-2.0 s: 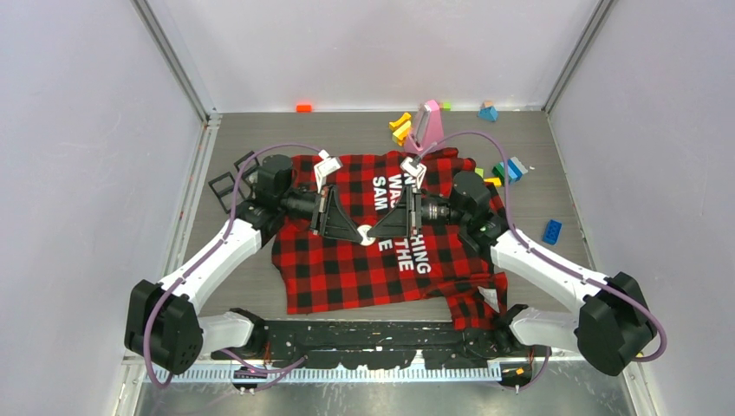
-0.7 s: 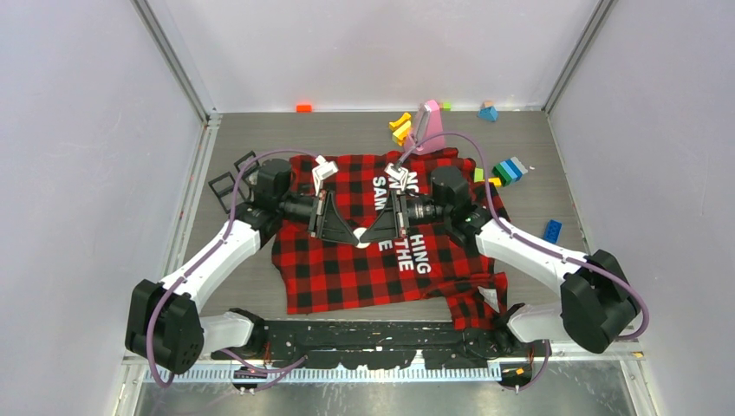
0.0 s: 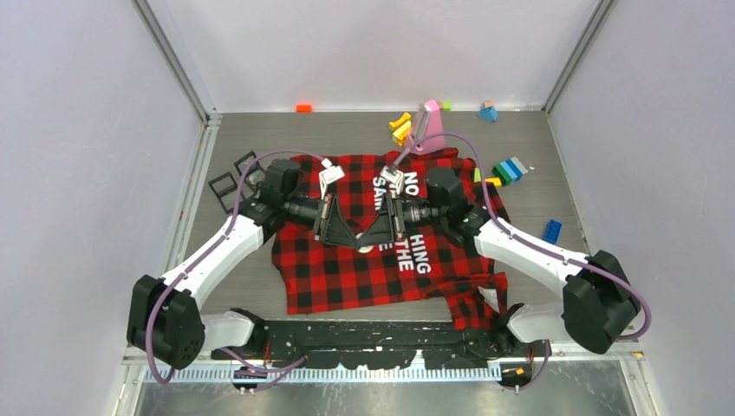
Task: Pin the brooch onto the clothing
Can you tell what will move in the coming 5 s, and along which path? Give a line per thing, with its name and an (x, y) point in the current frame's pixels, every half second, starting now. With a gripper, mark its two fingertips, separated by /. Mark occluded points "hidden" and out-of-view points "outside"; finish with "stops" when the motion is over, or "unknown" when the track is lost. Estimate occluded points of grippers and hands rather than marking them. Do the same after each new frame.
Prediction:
white round brooch: (364, 242) (364, 245) (359, 237) (338, 227) (300, 201) (284, 195) (280, 197) (280, 198) (292, 202) (322, 218) (350, 233)
red plaid shirt: (388, 234) (388, 234) (388, 234) (388, 234) (388, 234) (380, 234) (368, 235) stops
robot's left gripper: (361, 245)/(361, 245) (361, 247)/(361, 247) (356, 237)/(356, 237) (342, 234)/(343, 234) (292, 198)/(293, 198) (282, 197)/(283, 197) (279, 200)/(280, 199) (276, 201)/(277, 201) (294, 206)/(295, 206) (318, 218)/(319, 218) (350, 241)/(351, 241)
robot's right gripper: (358, 243)/(360, 243) (374, 224)/(377, 223) (402, 217)/(417, 220) (402, 256)/(421, 256) (350, 272)/(366, 263) (325, 276)/(339, 263) (304, 281)/(316, 268) (314, 272)/(332, 257) (404, 282)/(412, 281) (424, 319)/(429, 319) (412, 277)/(429, 279)

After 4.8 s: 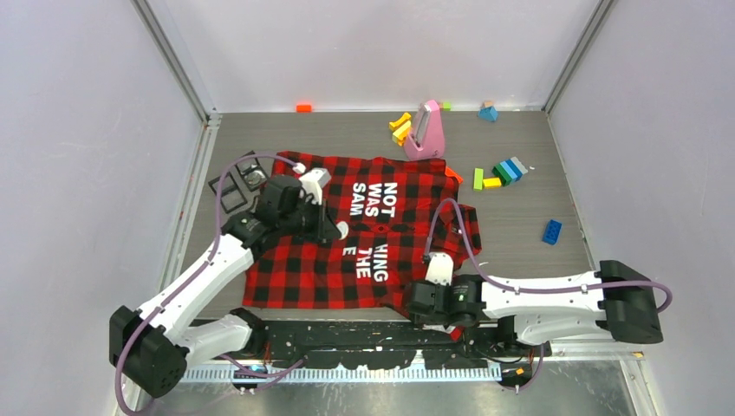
white round brooch: (341, 230) (358, 237) (363, 244) (368, 250) (372, 252) (375, 256) (384, 257) (390, 253) (393, 252) stops
robot's left gripper: (339, 233)/(339, 233) (356, 240)/(357, 240) (360, 250)/(361, 250) (366, 255)/(367, 255) (369, 256)/(370, 257) (373, 259)/(374, 259) (383, 258)/(384, 259) (388, 257)/(389, 257) stops
robot's right gripper: (417, 313)/(430, 313) (416, 259)/(434, 261) (406, 241)/(423, 241) (402, 230)/(422, 230) (396, 243)/(412, 242) (407, 249)/(407, 249) (407, 248)/(407, 248) (403, 249)/(403, 249) (401, 252)/(401, 252) stops

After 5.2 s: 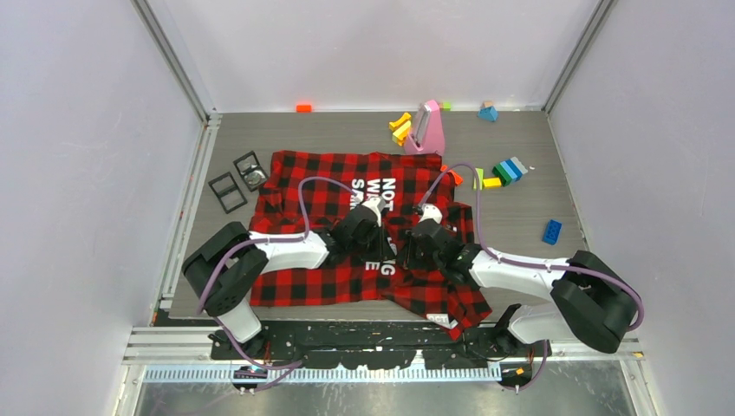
red plaid shirt: (366, 234) (366, 234) (367, 235) (367, 236) (367, 236) (367, 236) (367, 240) (367, 251) (367, 257) stops
robot's left gripper: (393, 254)/(394, 254) (393, 254)/(394, 254) (395, 251)/(396, 251) (397, 247)/(398, 247) (399, 247)/(399, 247) (398, 248)/(399, 248) (397, 246)/(397, 246) (388, 248)/(388, 248) (381, 254)/(381, 255) stops
robot's right gripper: (398, 257)/(398, 257) (398, 258)/(398, 258) (397, 253)/(411, 253) (408, 246)/(426, 245) (403, 251)/(412, 251) (404, 255)/(404, 255) (400, 255)/(409, 254) (402, 246)/(417, 239) (394, 250)/(399, 242) (389, 258)/(392, 252) (386, 257)/(388, 252)

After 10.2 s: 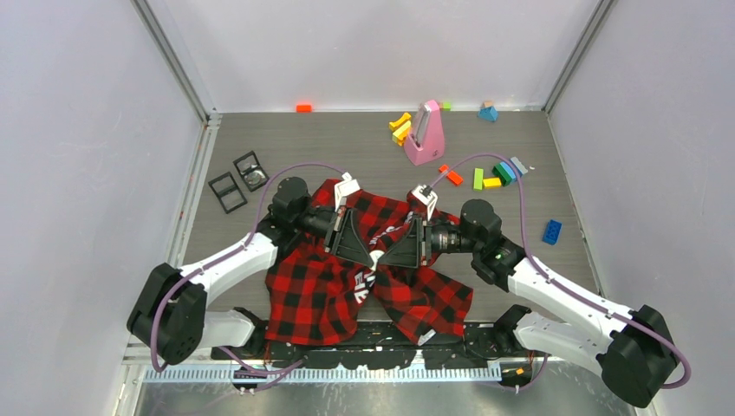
robot's left gripper: (374, 263)/(374, 263) (374, 262)/(374, 262) (373, 262)/(373, 262) (375, 257)/(375, 258) (377, 254)/(377, 255) (377, 253)/(377, 253) (370, 248)/(372, 254) (319, 203)/(345, 208) (257, 188)/(283, 177) (244, 180)/(263, 171) (239, 179)/(255, 171)
robot's right gripper: (380, 258)/(381, 255) (379, 257)/(381, 254) (377, 256)/(379, 254) (380, 250)/(382, 248) (383, 246)/(386, 244) (385, 244)/(388, 242) (393, 244)/(408, 239) (423, 212)/(446, 217) (430, 201)/(452, 208) (433, 193)/(455, 200) (434, 193)/(454, 199)

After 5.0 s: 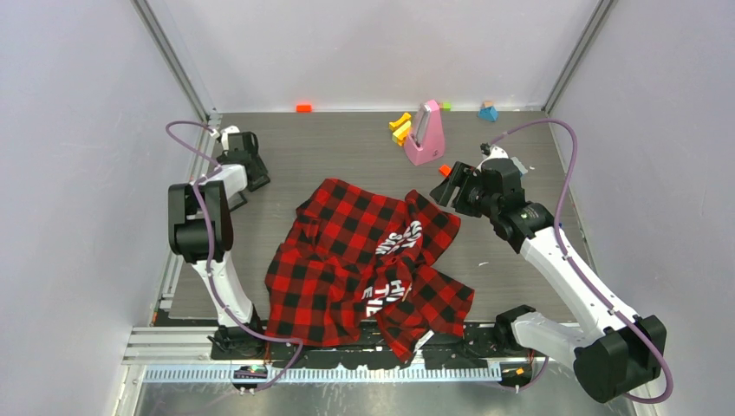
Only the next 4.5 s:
dark silvery brooch: hidden hidden hidden hidden (325, 155) (355, 175) (371, 194) stops
robot's left gripper: (239, 179)/(255, 171) (243, 179)/(258, 171) (249, 175)/(254, 172) (253, 169)/(254, 169) (320, 150)/(320, 150) (364, 180)/(364, 180) (369, 186)/(368, 186) (369, 188)/(368, 189) (358, 187)/(368, 196) (344, 181)/(364, 171)
robot's right gripper: (434, 193)/(454, 199) (434, 193)/(454, 199) (433, 193)/(453, 199) (432, 192)/(452, 199) (406, 184)/(419, 185) (385, 197)/(390, 196) (379, 199)/(381, 198) (372, 202)/(373, 202) (374, 202)/(375, 202) (377, 203)/(379, 202)

